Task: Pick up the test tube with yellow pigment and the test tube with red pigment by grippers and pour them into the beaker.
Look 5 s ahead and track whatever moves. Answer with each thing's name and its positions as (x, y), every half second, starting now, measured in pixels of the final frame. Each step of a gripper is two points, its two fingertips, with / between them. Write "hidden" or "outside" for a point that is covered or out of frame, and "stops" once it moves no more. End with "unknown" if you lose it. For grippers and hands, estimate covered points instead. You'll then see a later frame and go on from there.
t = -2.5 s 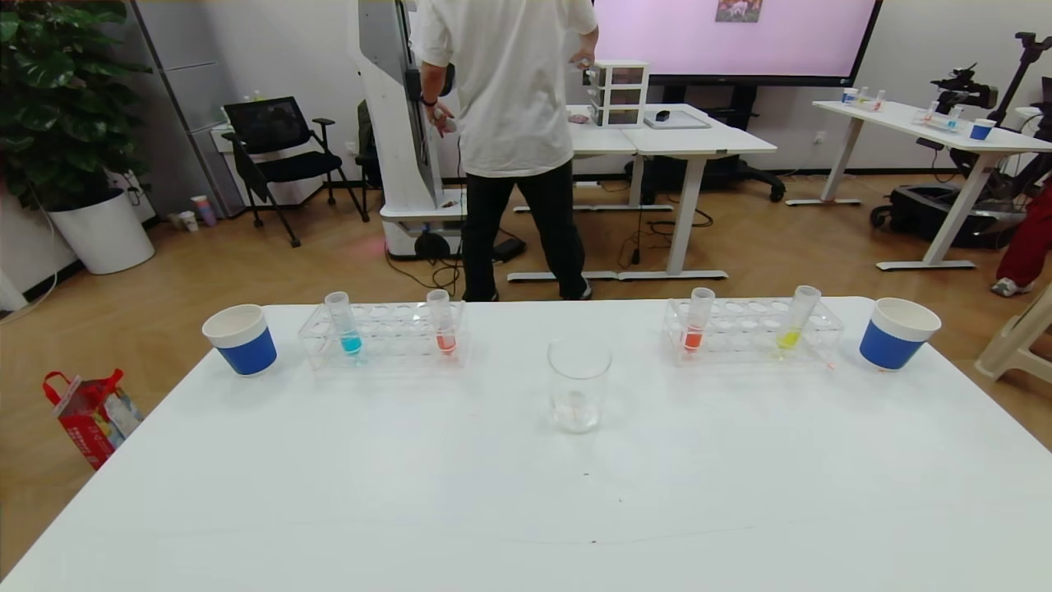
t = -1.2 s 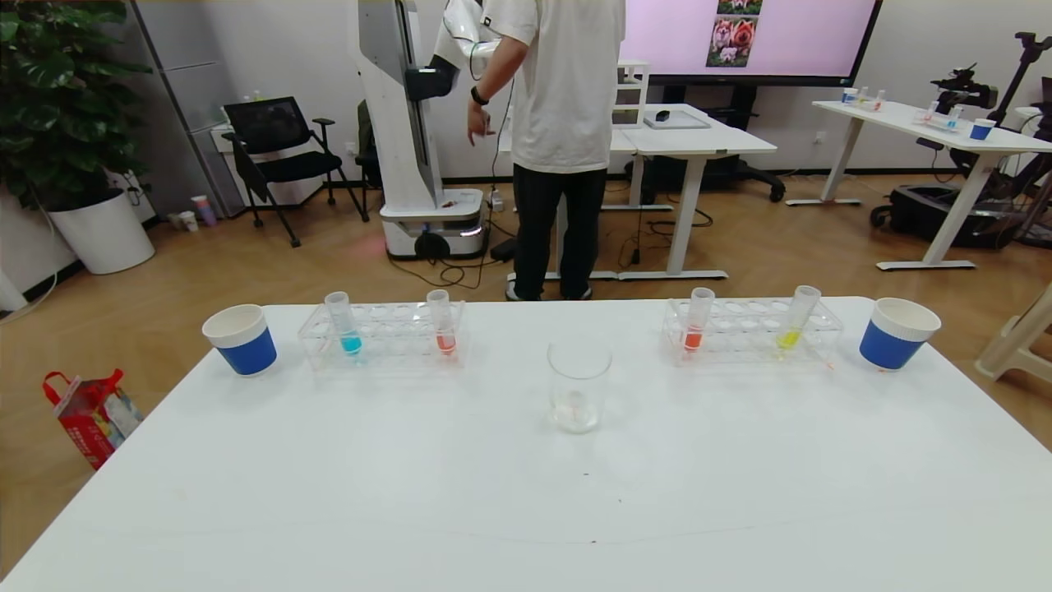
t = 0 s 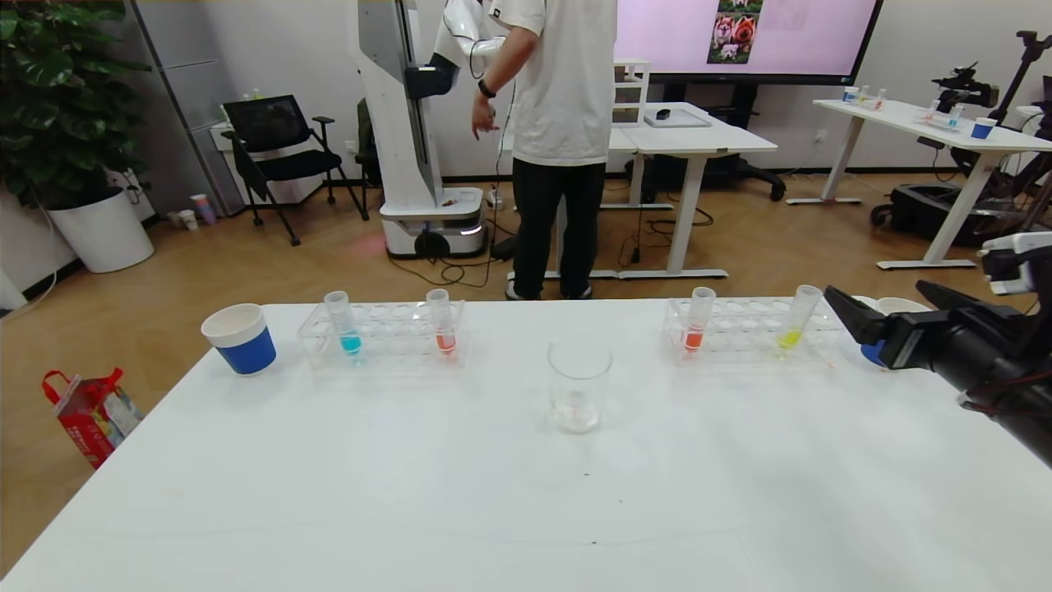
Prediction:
test tube with yellow pigment: (797, 321) (797, 321) (797, 321) (797, 321) (798, 321) (800, 319) (811, 297) (812, 277) (740, 269) (667, 261) (629, 278)
robot's right gripper: (837, 283)/(921, 282) (789, 298)/(861, 298) (770, 306)/(836, 306) (768, 293)/(832, 295) (776, 291)/(825, 293) (792, 291)/(809, 292) (802, 269)/(820, 269) (805, 248)/(823, 248) (726, 207)/(744, 202) (637, 224)/(653, 209) (602, 275)/(612, 254)

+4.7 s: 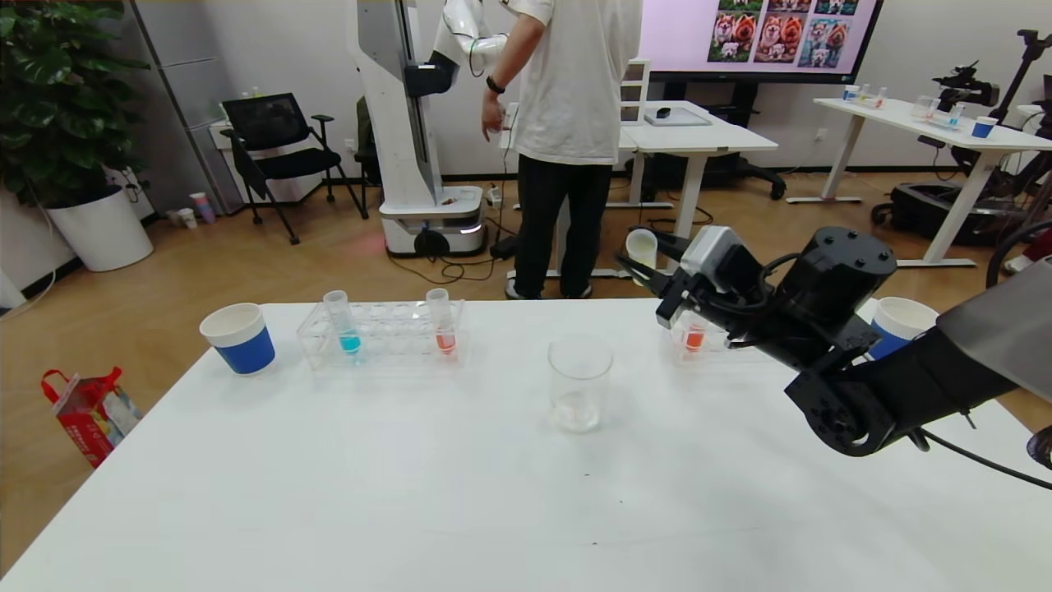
test tube with yellow pigment: (643, 258) (622, 283) (609, 287) (605, 281) (603, 289) (604, 292) (605, 289) (603, 285) (605, 288) (646, 250) (711, 242)
robot's right gripper: (621, 243)/(634, 225) (595, 282)/(605, 260) (585, 284)/(592, 263) (579, 281)/(586, 261) (578, 298)/(582, 281) (581, 297)/(584, 282) (580, 296)/(583, 282) (578, 294)/(580, 282) (581, 294)/(584, 279) (622, 238)/(635, 218) (679, 215)/(698, 208)

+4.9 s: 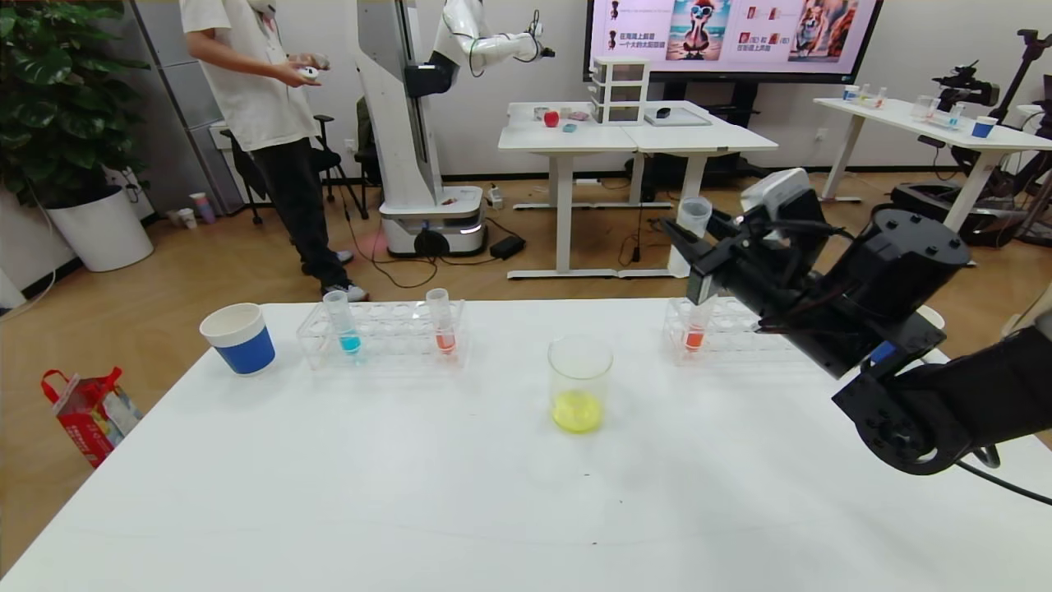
test tube with yellow pigment: (687, 237) (777, 255) (901, 239) (948, 261) (929, 287) (918, 301) (907, 315) (900, 323) stops
robot's right gripper: (665, 211)/(684, 200) (754, 227)/(773, 224) (897, 196)/(917, 196) (934, 227)/(955, 228) (925, 260)/(945, 261) (914, 274)/(933, 275) (885, 274)/(958, 277) (842, 240)/(912, 238) (781, 191)/(855, 186) (878, 111)/(973, 106) outside

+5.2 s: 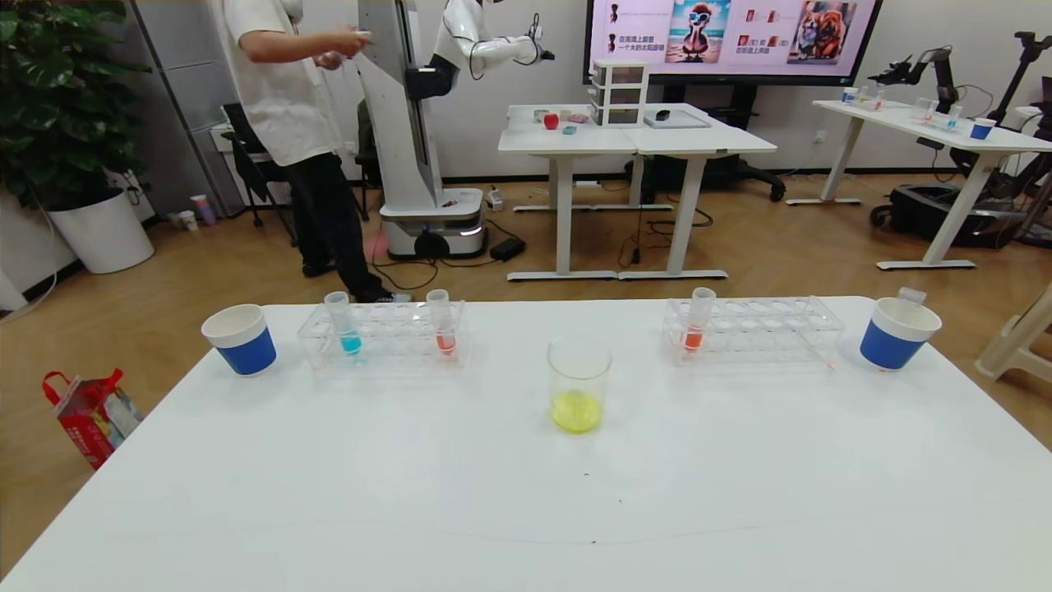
robot's left gripper: outside outside outside outside outside outside outside outside/(41, 517) (117, 322)/(229, 326) (282, 311)/(372, 312) (371, 331)/(449, 336)

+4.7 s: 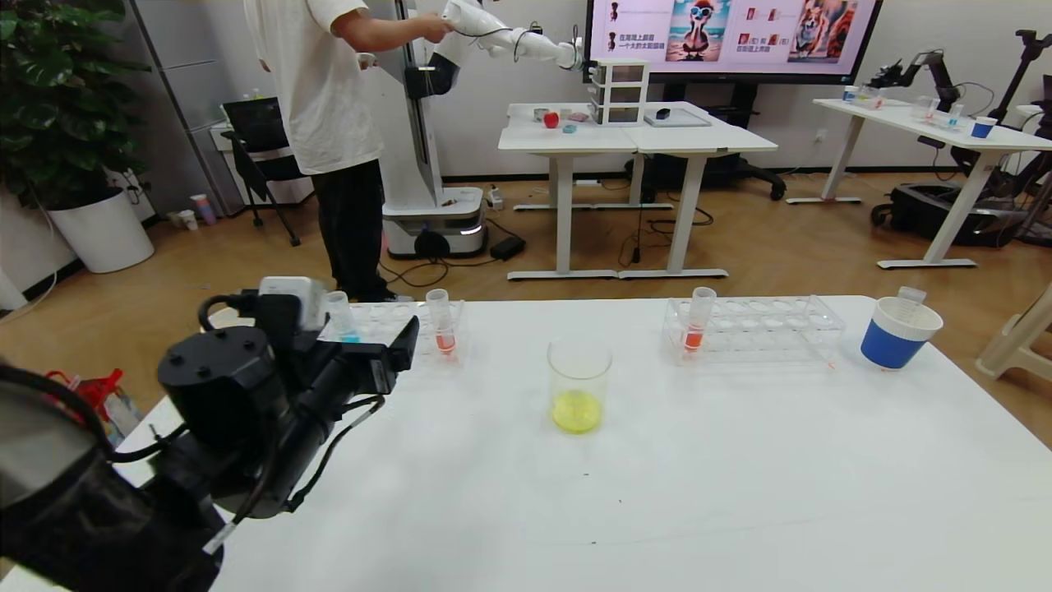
test tube with red pigment: (442, 324) (442, 324) (442, 324) (442, 324) (442, 324) (441, 324) (436, 300) (434, 273) (490, 267) (540, 264) (548, 272)
robot's left gripper: (325, 321)/(409, 323) (384, 336)/(459, 341) (404, 322)/(474, 325) (408, 308)/(473, 307) (406, 307)/(471, 306) (429, 305)/(445, 305) (425, 287)/(443, 286) (422, 254)/(440, 254) (490, 248)/(507, 257) (552, 246)/(566, 264) (584, 252)/(592, 273)

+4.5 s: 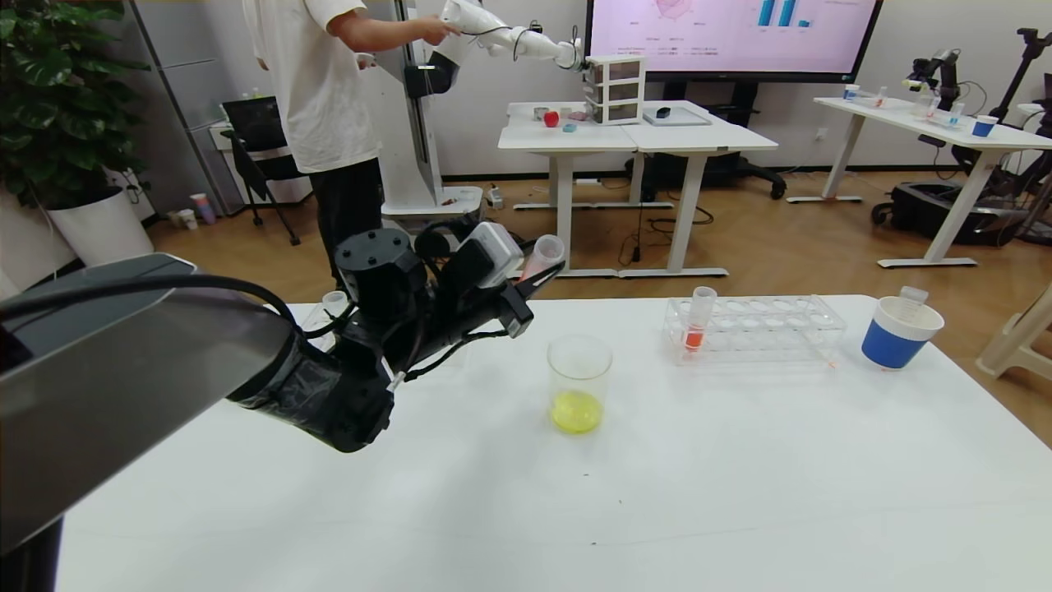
test tube with red pigment: (539, 263) (548, 271) (556, 280) (565, 289) (565, 298) (563, 299) (559, 301) (558, 297) (552, 287) (510, 257) (440, 241)
robot's left gripper: (550, 247)/(564, 264) (582, 249)/(591, 271) (579, 276)/(582, 297) (584, 281)/(586, 301) (587, 294)/(587, 312) (585, 299)/(584, 315) (581, 301)/(579, 315) (581, 304)/(577, 317) (582, 293)/(578, 308) (539, 237)/(547, 256) (459, 211)/(478, 216)

